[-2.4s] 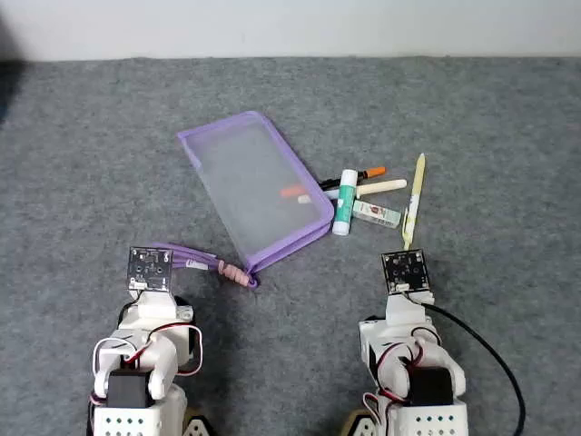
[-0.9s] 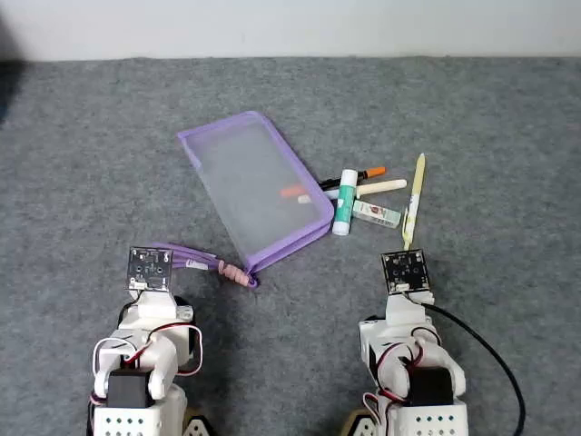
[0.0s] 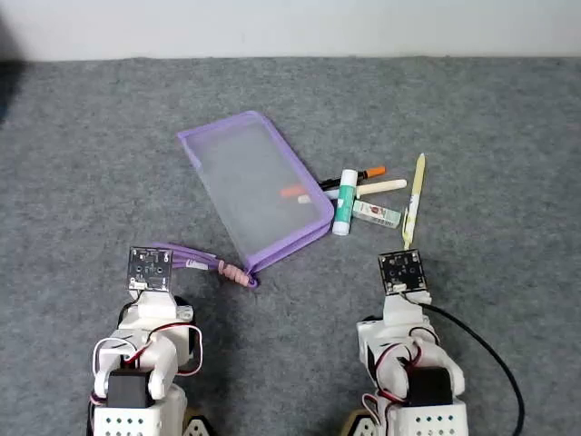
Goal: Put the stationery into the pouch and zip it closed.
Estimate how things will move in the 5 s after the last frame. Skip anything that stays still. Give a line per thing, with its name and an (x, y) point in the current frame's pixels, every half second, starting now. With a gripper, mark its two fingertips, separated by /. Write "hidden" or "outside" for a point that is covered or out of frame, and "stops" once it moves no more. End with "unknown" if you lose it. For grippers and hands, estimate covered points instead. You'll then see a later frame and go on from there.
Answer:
purple mesh zipper pouch: (254, 188) (254, 188) (254, 188) (254, 188) (254, 188) (247, 183) (234, 172) (231, 170) (229, 167) (227, 163) (225, 160)
light blue and cream pen: (352, 192) (352, 192) (352, 192) (352, 192) (352, 192) (352, 192) (351, 181) stops
right gripper: (375, 317)/(387, 315) (392, 284)/(405, 285) (328, 272)/(341, 266) (261, 255)/(280, 241) (234, 259)/(261, 234) (230, 256)/(255, 231) (267, 236)/(293, 213) (251, 247)/(277, 222) (239, 241)/(266, 216) (233, 228)/(260, 204) (226, 215)/(254, 192)

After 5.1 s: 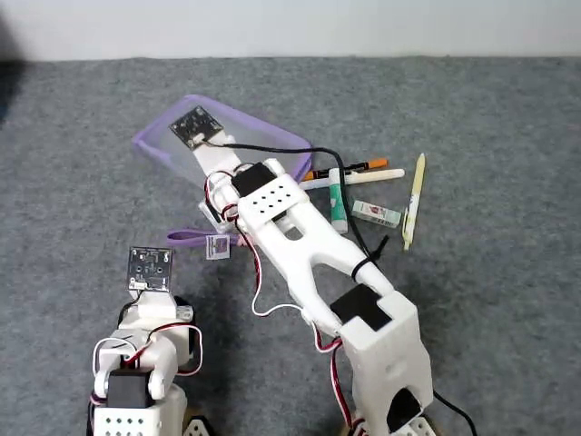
purple mesh zipper pouch: (224, 159) (225, 160) (227, 165) (228, 167) (228, 167) (228, 167) (228, 169) (222, 166) (219, 174) (217, 181) (215, 185)
left gripper: (160, 298)/(172, 297) (160, 298)/(172, 297) (160, 298)/(172, 297) (160, 298)/(172, 297) (160, 298)/(172, 297) (160, 298)/(172, 297) (160, 298)/(172, 297) (160, 298)/(172, 297) (160, 298)/(172, 297) (158, 296)/(172, 295) (142, 276)/(180, 271)
right gripper: (225, 213)/(253, 190) (236, 245)/(256, 226) (273, 269)/(286, 255) (306, 262)/(320, 246) (304, 269)/(318, 253) (302, 277)/(315, 259) (302, 280)/(310, 271) (291, 243)/(300, 235) (256, 224)/(264, 216) (250, 223)/(258, 214) (244, 229)/(252, 219)

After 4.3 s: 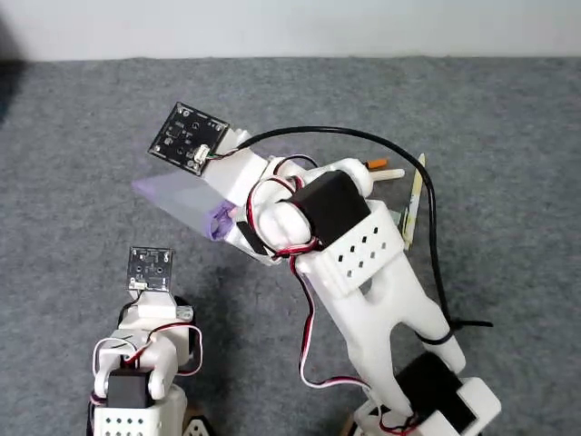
purple mesh zipper pouch: (217, 180) (217, 183) (212, 188) (208, 194) (208, 197) (205, 200) (206, 212) (216, 219) (227, 229) (221, 233) (217, 241)
left gripper: (160, 298)/(172, 297) (156, 292)/(172, 291) (121, 253)/(192, 242) (127, 255)/(199, 247) (135, 250)/(190, 245) (142, 245)/(173, 244) (144, 245)/(152, 245) (143, 245)/(160, 246) (148, 252)/(194, 263) (153, 252)/(179, 265) (154, 257)/(167, 269)
right gripper: (250, 223)/(258, 214) (250, 223)/(258, 214) (236, 236)/(244, 227) (225, 245)/(233, 236) (220, 250)/(228, 241) (214, 255)/(222, 246) (248, 267)/(256, 258) (280, 274)/(288, 265) (283, 275)/(291, 266) (304, 260)/(312, 251) (323, 247)/(341, 234)

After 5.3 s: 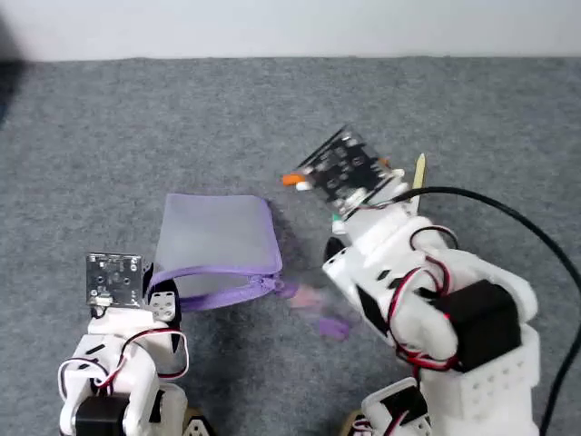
purple mesh zipper pouch: (216, 247) (198, 248) (191, 237) (191, 226) (191, 217) stops
green and white glue stick: (339, 201) (339, 201) (339, 201) (338, 201) (337, 201) hidden hidden hidden (229, 208) (179, 207) (169, 208)
left gripper: (152, 263)/(163, 275) (132, 265)/(145, 274) (125, 250)/(141, 255) (129, 238)/(141, 243) (132, 229)/(142, 233) stops
right gripper: (333, 240)/(366, 221) (339, 221)/(372, 203) (322, 199)/(356, 190) (323, 194)/(353, 187) (320, 191)/(346, 186) (299, 194)/(324, 187) (279, 198)/(301, 188) (249, 204)/(274, 191) (214, 212)/(243, 195) (162, 213)/(188, 190) (153, 214)/(176, 190)

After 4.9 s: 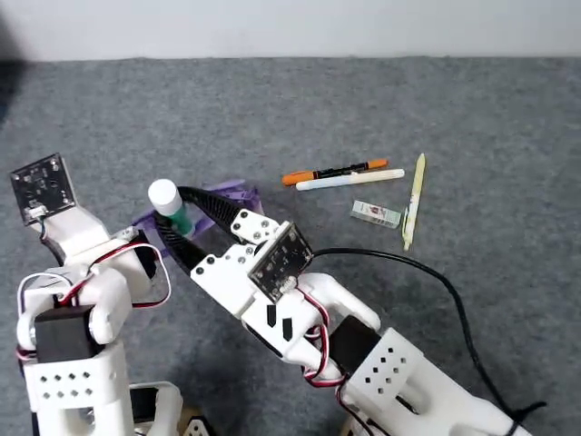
green and white glue stick: (172, 209) (160, 205) (190, 210) (202, 211) (177, 224) (160, 224) stops
pale yellow pen: (414, 202) (414, 202) (414, 202) (414, 202) (414, 202) hidden (414, 202) (414, 202) (411, 205) (407, 210) (403, 214)
right gripper: (155, 215)/(179, 191) (143, 211)/(167, 189) (177, 212)/(205, 190) (193, 213)/(230, 189) (225, 218)/(267, 194) (342, 194)/(383, 185) (400, 185)/(432, 187) (407, 182)/(431, 186) (404, 183)/(423, 186) (401, 185)/(416, 186) (398, 186)/(409, 187)

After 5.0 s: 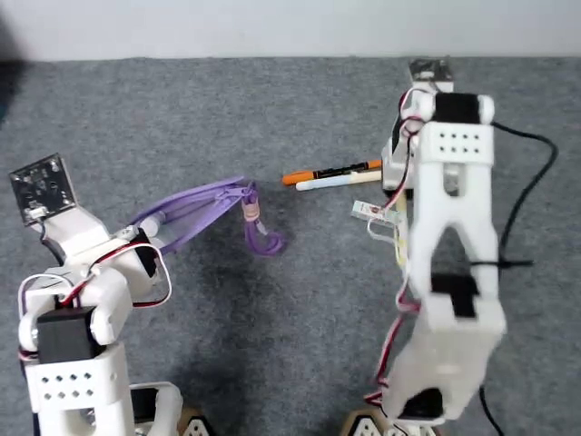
pale yellow pen: (403, 214) (327, 209) (250, 203) (181, 205) (161, 192) (146, 180) (141, 207) (178, 226) (172, 225) stops
right gripper: (398, 186)/(409, 187) (318, 191)/(331, 186) (239, 195)/(254, 185) (164, 205)/(180, 187) (138, 183)/(153, 166) (121, 172)/(137, 154) (116, 199)/(131, 179) (170, 205)/(194, 175) (253, 170)/(285, 152) (335, 196)/(373, 185) (358, 218)/(389, 200)

